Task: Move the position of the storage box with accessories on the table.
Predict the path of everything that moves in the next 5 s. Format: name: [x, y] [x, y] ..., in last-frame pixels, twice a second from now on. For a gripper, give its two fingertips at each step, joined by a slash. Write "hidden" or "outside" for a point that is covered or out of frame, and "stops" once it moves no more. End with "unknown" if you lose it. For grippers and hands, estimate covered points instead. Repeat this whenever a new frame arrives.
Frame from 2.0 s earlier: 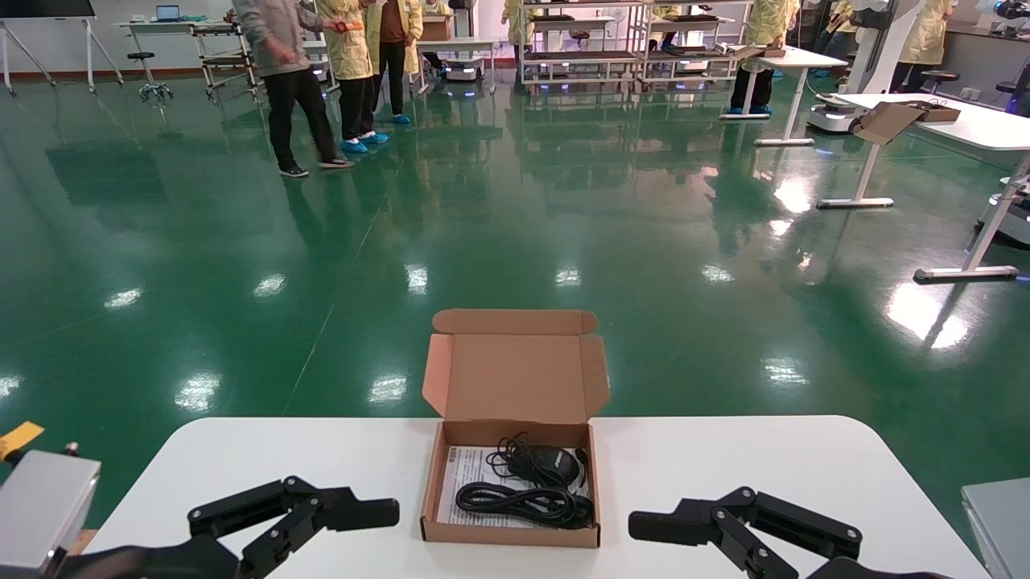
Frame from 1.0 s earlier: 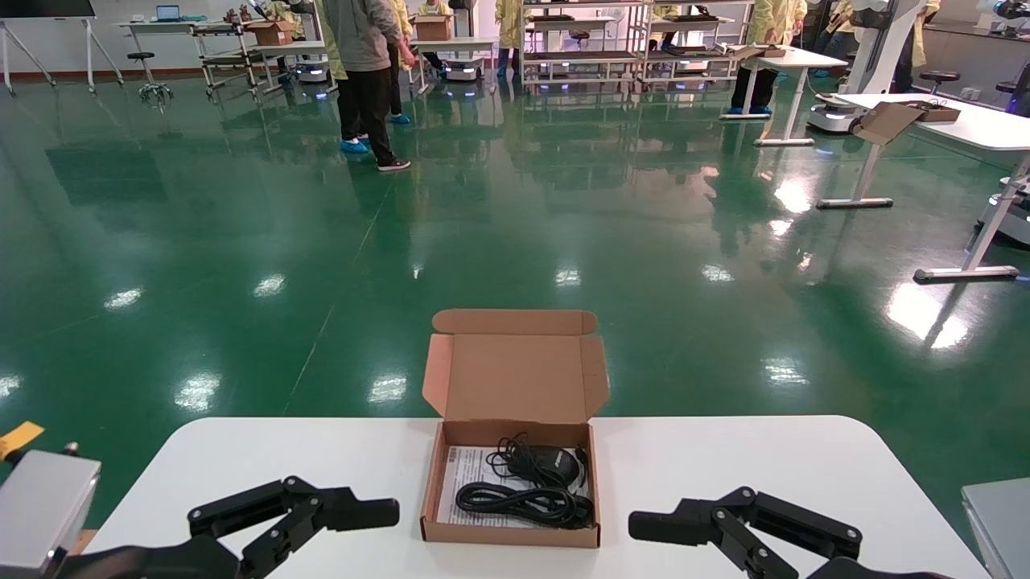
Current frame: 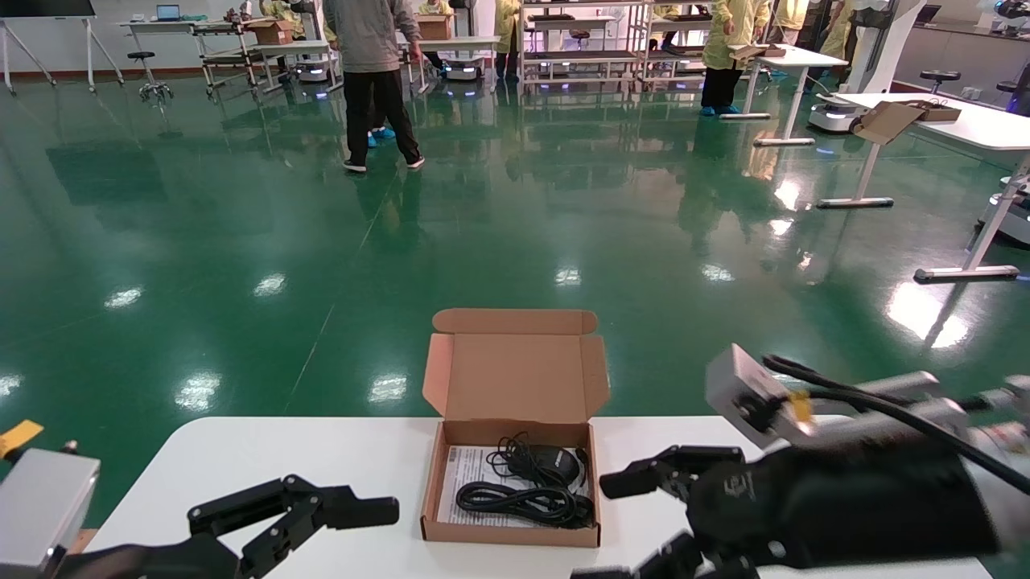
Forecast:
robot's right gripper: outside/[615, 516] [626, 517]/[657, 472] [637, 482]/[675, 450] [617, 447]/[664, 437] [606, 452]/[654, 448] [594, 488]/[643, 480] [585, 505]/[634, 496] [589, 497]/[638, 486] [595, 494]/[643, 483] [598, 499]/[634, 491] [612, 504]/[628, 500]

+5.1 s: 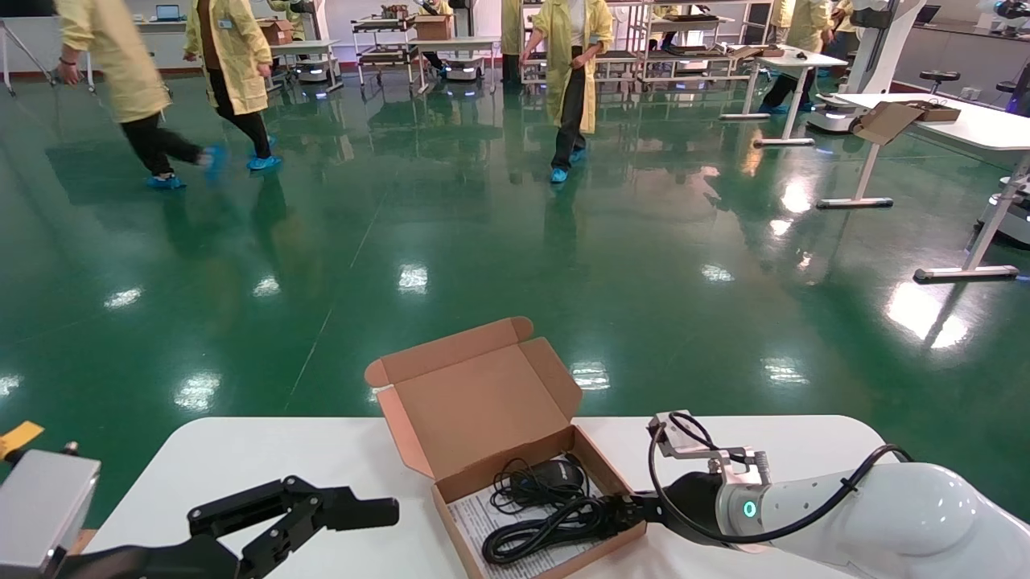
open cardboard box with accessories: [505, 454] [547, 405] [589, 357] [631, 309] [729, 307] [819, 351] [858, 404] [850, 424] [826, 424] [820, 428] [822, 433]
robot's right gripper: [616, 503]/[628, 500] [633, 491]/[636, 490] [673, 435]/[676, 434] [759, 358]/[762, 357] [864, 346]/[868, 345] [964, 401]/[968, 401] [1005, 472]/[1009, 472] [977, 499]/[981, 499] [955, 501]/[960, 501] [953, 498]/[959, 497] [954, 482]/[978, 479]

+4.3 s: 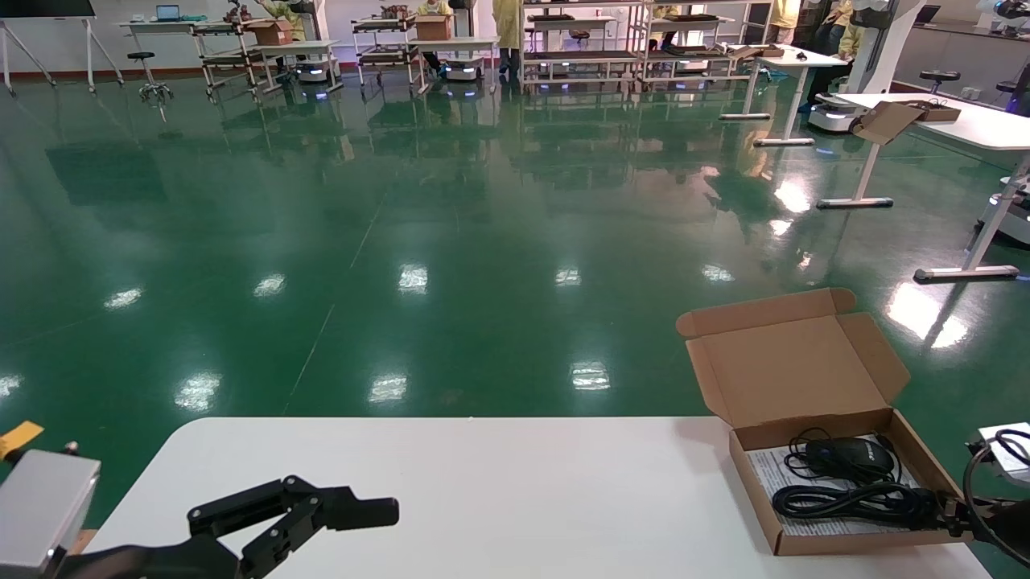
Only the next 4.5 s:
robot's right gripper: [953, 500]/[957, 499] [954, 493]/[969, 491] [949, 445]/[993, 441] [886, 346]/[945, 342] [827, 288]/[869, 294] [786, 311]/[824, 306] [731, 364]/[761, 338] [689, 456]/[709, 394] outside/[664, 501] outside

